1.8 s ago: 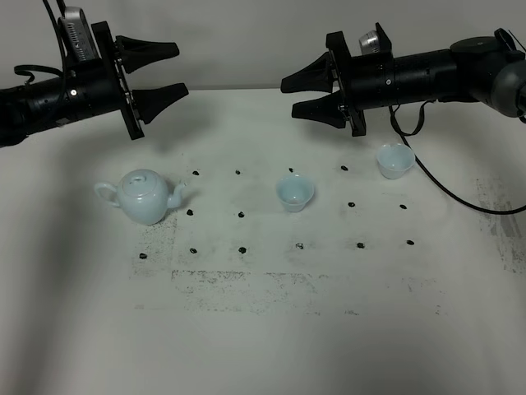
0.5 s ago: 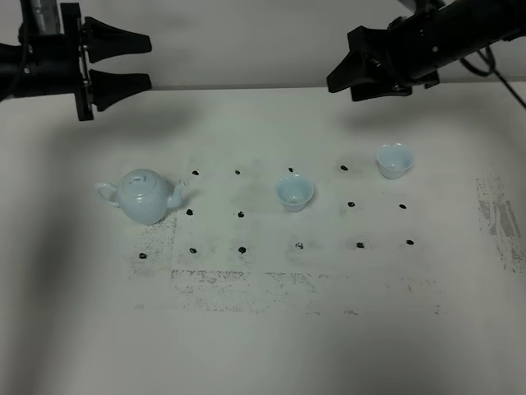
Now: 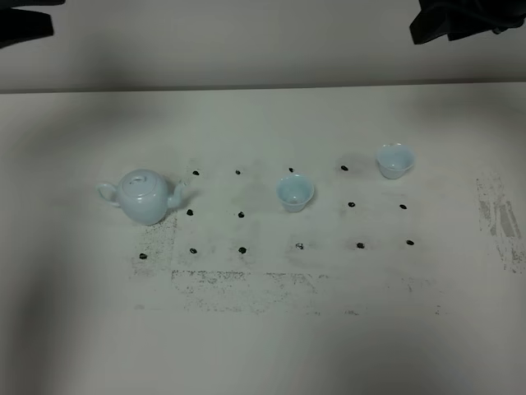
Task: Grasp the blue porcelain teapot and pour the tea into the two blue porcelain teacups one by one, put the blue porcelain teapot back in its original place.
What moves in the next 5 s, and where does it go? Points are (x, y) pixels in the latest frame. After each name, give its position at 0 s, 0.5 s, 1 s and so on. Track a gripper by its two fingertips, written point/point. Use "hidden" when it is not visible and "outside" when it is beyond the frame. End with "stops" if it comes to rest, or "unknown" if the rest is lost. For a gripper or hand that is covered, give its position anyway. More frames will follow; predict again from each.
left gripper: (64, 0)/(53, 25) (8, 0)/(1, 0) (7, 0)/(1, 0) (7, 0)/(1, 0) (5, 0)/(1, 1) (5, 0)/(2, 2) (4, 0)/(3, 4) (3, 0)/(3, 5) (48, 36)/(58, 46) (54, 79)/(70, 87) (63, 114)/(81, 129)

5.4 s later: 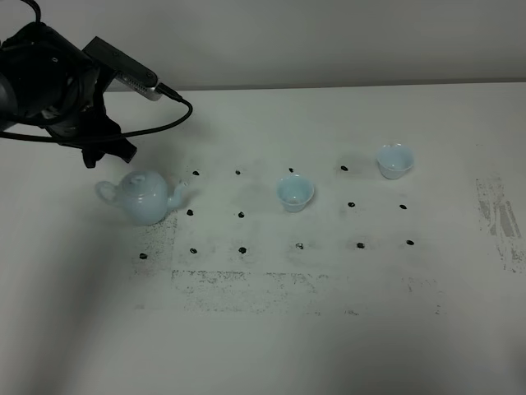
left gripper: (72, 145)/(90, 166) (70, 160)/(91, 179) (67, 175)/(91, 193) (63, 194)/(91, 209) (59, 213)/(91, 226) (56, 230)/(90, 241) (54, 238)/(89, 249) (55, 231)/(87, 247) (77, 219)/(106, 237) (87, 224)/(112, 240) (99, 225)/(119, 237)

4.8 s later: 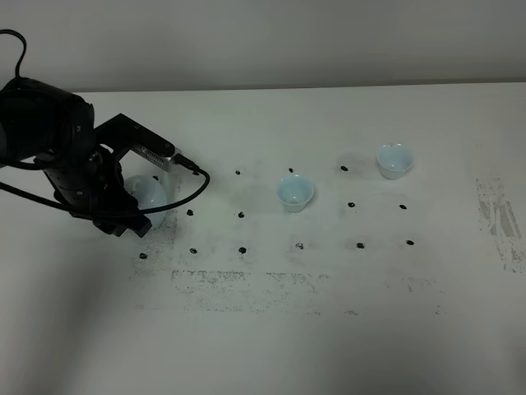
left gripper: (99, 224)/(118, 236) (101, 228)/(120, 239) (104, 228)/(123, 239) (108, 230)/(128, 241) (109, 231)/(128, 243) (108, 230)/(127, 242) (108, 229)/(126, 240) (108, 228)/(126, 238) stops

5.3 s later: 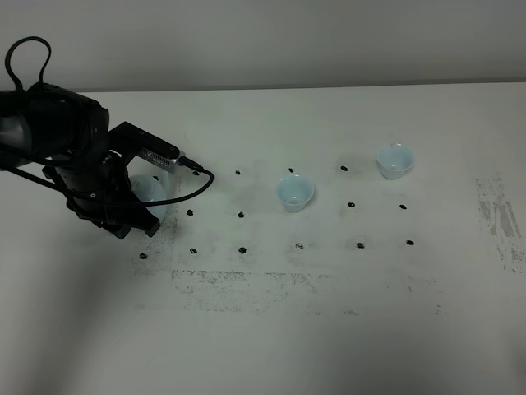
blue porcelain teapot: (141, 202) (140, 201) (138, 201) (136, 201) (134, 202) (135, 201) (143, 190) (162, 162) (181, 134) (223, 109) (267, 110)
left gripper: (110, 230)/(122, 238) (111, 231)/(119, 237) (112, 232)/(117, 236) (112, 231)/(115, 234) (107, 227)/(110, 230) (107, 226)/(110, 229) (115, 213)/(118, 216) (132, 177)/(134, 180) (148, 140)/(150, 144) (191, 107)/(192, 111) (236, 104)/(238, 108)

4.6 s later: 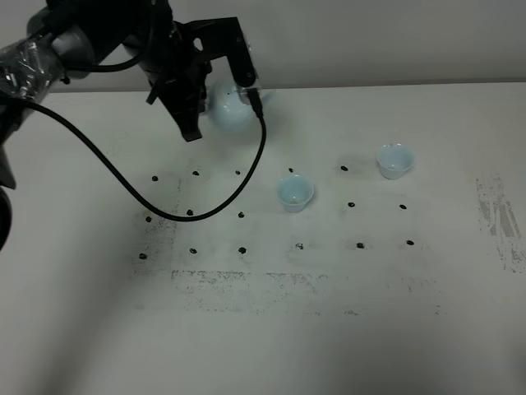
blue porcelain teapot: (232, 106) (272, 110) (311, 104) (321, 96) (334, 94) (342, 99) (344, 100) (351, 103) (357, 111) (356, 116) (360, 114)
left gripper: (200, 104)/(201, 108) (241, 104)/(242, 109) (280, 96)/(281, 100) (291, 88)/(292, 92) (305, 84)/(305, 88) (312, 87)/(312, 91) (316, 86)/(315, 90) (323, 86)/(322, 90) (330, 93)/(329, 97) (332, 95)/(330, 99) (336, 92)/(335, 96)

